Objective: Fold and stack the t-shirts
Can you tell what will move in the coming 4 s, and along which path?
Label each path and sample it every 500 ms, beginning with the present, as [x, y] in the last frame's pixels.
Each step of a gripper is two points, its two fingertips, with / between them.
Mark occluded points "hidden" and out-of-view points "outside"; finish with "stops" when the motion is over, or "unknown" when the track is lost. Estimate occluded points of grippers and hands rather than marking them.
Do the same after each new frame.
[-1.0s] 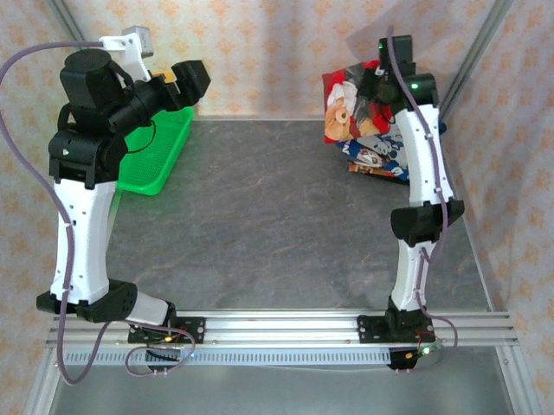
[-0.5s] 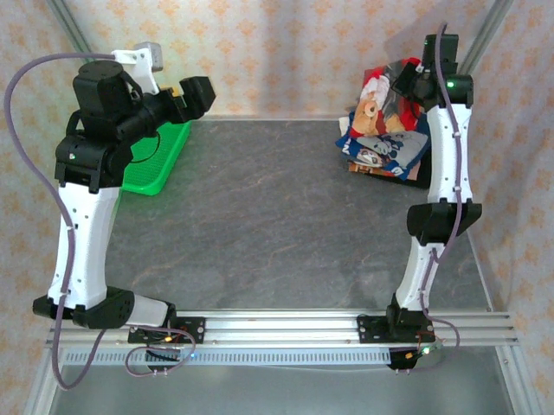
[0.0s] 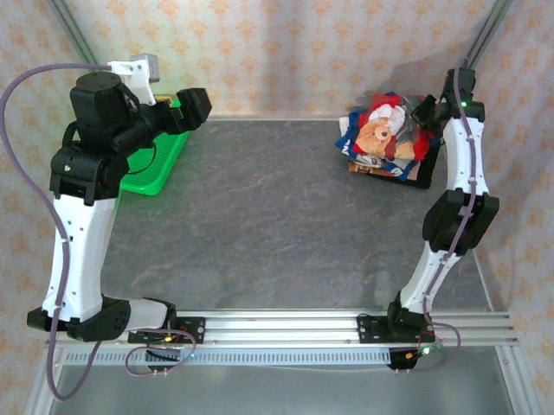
robot's left gripper: [172, 98]/[207, 97] [169, 106]/[205, 105] [167, 113]/[203, 111] [173, 129]/[208, 125] [154, 202]/[187, 194] [156, 206]/[188, 201] [168, 196]/[198, 194] stops
robot's right gripper: [416, 114]/[417, 114] [421, 115]/[431, 125] [428, 110]/[444, 131] [430, 129]/[450, 152] [388, 217]/[413, 234] [384, 200]/[412, 210] [381, 191]/[410, 198] [373, 188]/[403, 192] [372, 188]/[402, 191]

